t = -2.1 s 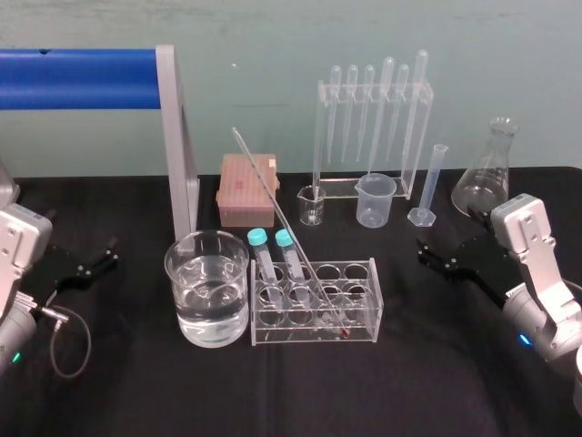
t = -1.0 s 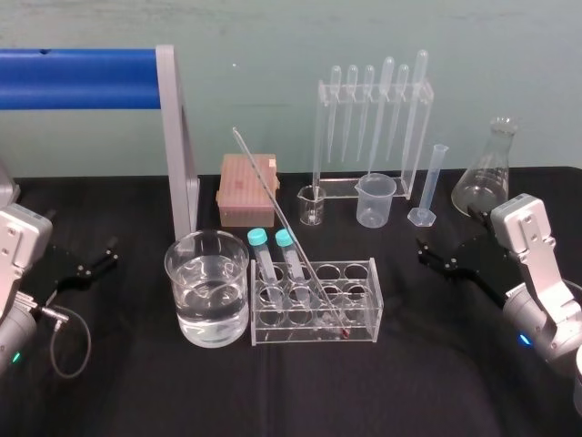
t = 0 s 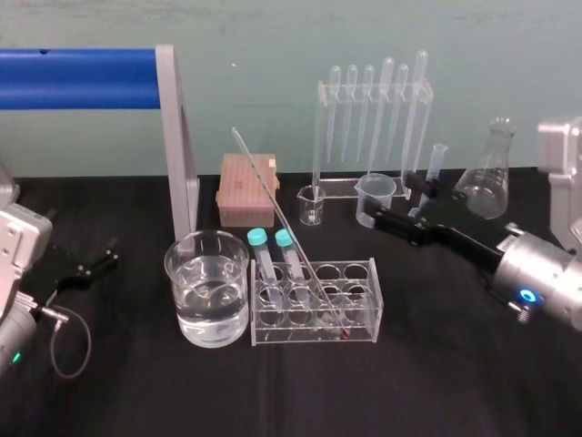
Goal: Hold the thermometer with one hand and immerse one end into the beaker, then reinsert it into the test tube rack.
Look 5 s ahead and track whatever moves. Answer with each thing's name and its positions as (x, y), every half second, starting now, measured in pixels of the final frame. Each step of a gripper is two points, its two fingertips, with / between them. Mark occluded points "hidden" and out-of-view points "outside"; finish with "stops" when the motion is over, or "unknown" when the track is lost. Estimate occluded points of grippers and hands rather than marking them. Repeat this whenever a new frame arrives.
glass thermometer with red tip: (290, 232) (290, 232) (290, 232) (290, 232) (290, 232) (291, 232) (293, 226) (297, 217) (310, 145) (286, 70) (213, 105)
robot's right gripper: (370, 199)/(409, 178) (279, 211)/(309, 180) (244, 214)/(274, 179) (241, 211)/(271, 174) (245, 204)/(265, 181) (255, 196)/(261, 189) (258, 192)/(260, 189) (269, 188)/(272, 185) (286, 121)/(289, 118) outside (179, 56)/(181, 53)

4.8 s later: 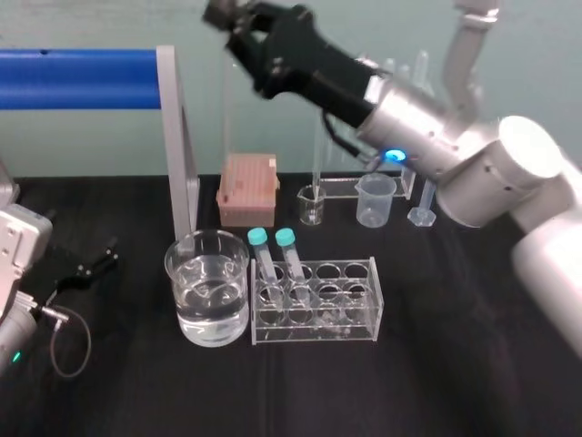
glass thermometer with red tip: (226, 62) (194, 169) (193, 196) (194, 214) stops
robot's right gripper: outside (171, 121)/(173, 118) (168, 166)/(170, 162) (170, 175)/(173, 172) (172, 176)/(174, 173) (172, 174)/(175, 171) (171, 174)/(173, 171) (172, 176)/(174, 173) stops

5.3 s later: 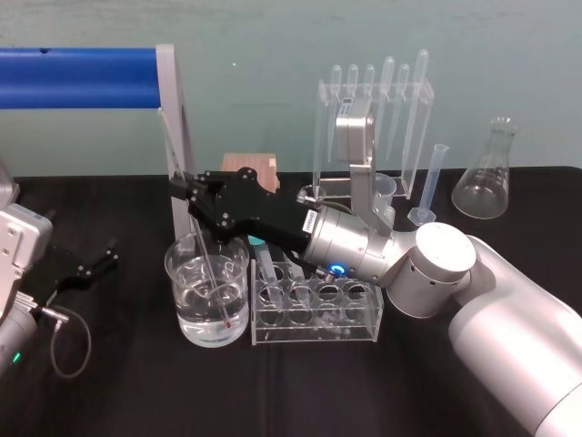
glass thermometer with red tip: (195, 218) (195, 218) (195, 218) (196, 219) (196, 219) (212, 157) (238, 53) (324, 60) (344, 126) (334, 164) (326, 190)
robot's right gripper: (170, 180)/(172, 177) (170, 180)/(172, 177) (171, 181)/(174, 178) (172, 183)/(174, 179) (172, 182)/(174, 179) (175, 164)/(177, 161) (203, 1)/outside outside (338, 87)/(341, 84) (322, 128)/(324, 125) (312, 157)/(315, 154)

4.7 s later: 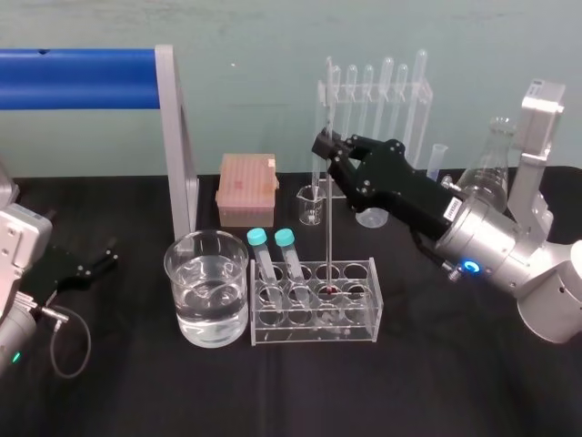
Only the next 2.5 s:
glass thermometer with red tip: (329, 176) (323, 199) (318, 218) (316, 219) (301, 226) (297, 228)
robot's right gripper: (317, 137)/(319, 134) (309, 170)/(312, 167) (299, 182)/(302, 179) (296, 184)/(299, 181) (286, 190)/(303, 171) (279, 198)/(311, 164)

